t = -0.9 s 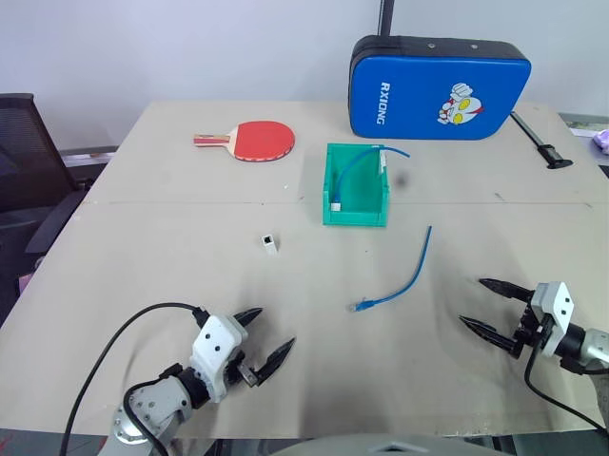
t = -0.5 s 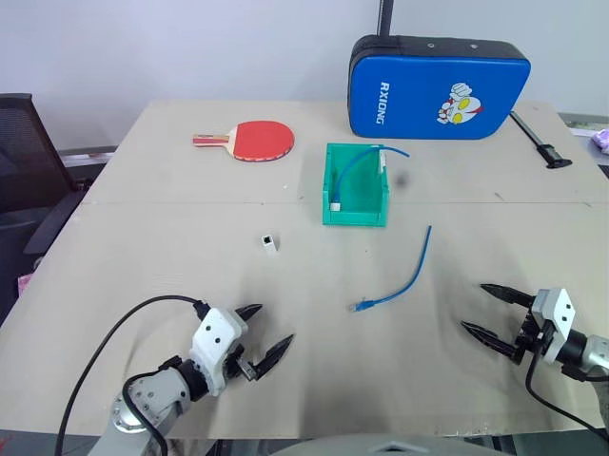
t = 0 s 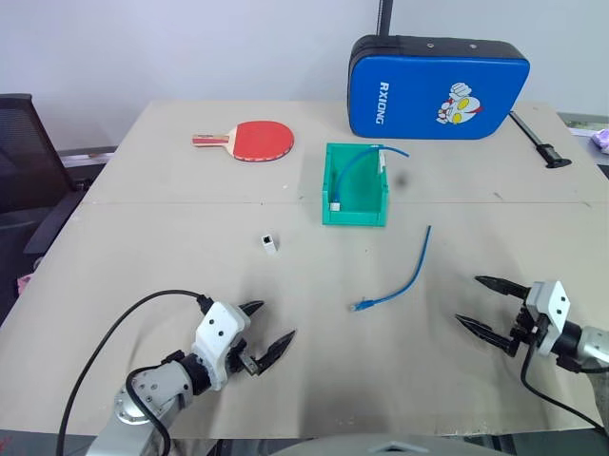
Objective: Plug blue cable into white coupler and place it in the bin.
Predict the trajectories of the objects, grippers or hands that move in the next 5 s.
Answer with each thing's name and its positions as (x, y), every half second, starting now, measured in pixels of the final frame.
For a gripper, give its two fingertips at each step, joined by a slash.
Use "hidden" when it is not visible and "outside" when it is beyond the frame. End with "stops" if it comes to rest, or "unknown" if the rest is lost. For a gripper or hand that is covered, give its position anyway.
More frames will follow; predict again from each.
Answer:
blue cable with clear plug: (404, 282) (403, 274) (402, 266) (399, 254) (402, 255) (403, 249) (423, 223) (435, 213) (438, 213) (441, 214) (444, 194)
left gripper: (265, 302)/(296, 330) (270, 300)/(293, 337) (276, 297)/(290, 344) (288, 280)/(296, 330) (320, 242)/(328, 284) (347, 244)/(349, 278) (373, 240)/(375, 255) (394, 242)/(395, 244) (398, 243)/(399, 246) (402, 244)/(403, 248) (334, 238)/(352, 247)
right gripper: (475, 277)/(455, 314) (429, 273)/(417, 298) (384, 269)/(379, 282) (364, 247)/(362, 268) (409, 242)/(398, 283) (433, 265)/(411, 303) (418, 266)/(402, 296) (409, 248)/(398, 268) (410, 237)/(403, 249) (412, 226)/(407, 231) (415, 205)/(410, 211)

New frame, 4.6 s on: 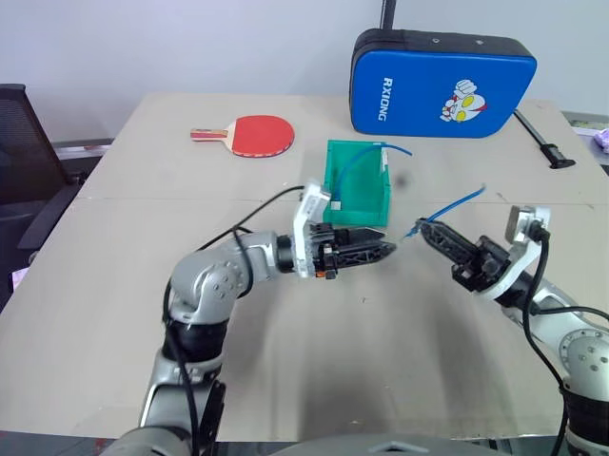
blue cable with clear plug: (444, 210) (444, 190) (444, 169) (438, 177) (400, 116) (394, 122) (382, 129) (369, 136) (370, 135) (374, 138) (379, 142)
white coupler: hidden hidden (269, 244) (270, 240) (314, 181) (317, 187) (318, 197) (318, 208) (321, 201) (335, 196) (349, 190)
left gripper: (386, 235)/(397, 247) (321, 239)/(340, 247) (255, 244)/(284, 246) (264, 238)/(278, 237) (308, 178)/(322, 183) (312, 180)/(325, 188) (313, 191)/(325, 198) (313, 202)/(325, 209) (309, 194)/(324, 201) (306, 184)/(325, 191) (304, 174)/(325, 180)
right gripper: (422, 219)/(417, 224) (414, 202)/(409, 207) (406, 184)/(401, 190) (398, 196)/(392, 201) (329, 162)/(324, 170) (324, 167)/(318, 175) (323, 178)/(317, 186) (323, 189)/(317, 197) (329, 177)/(321, 185) (350, 159)/(336, 169) (371, 141)/(350, 153)

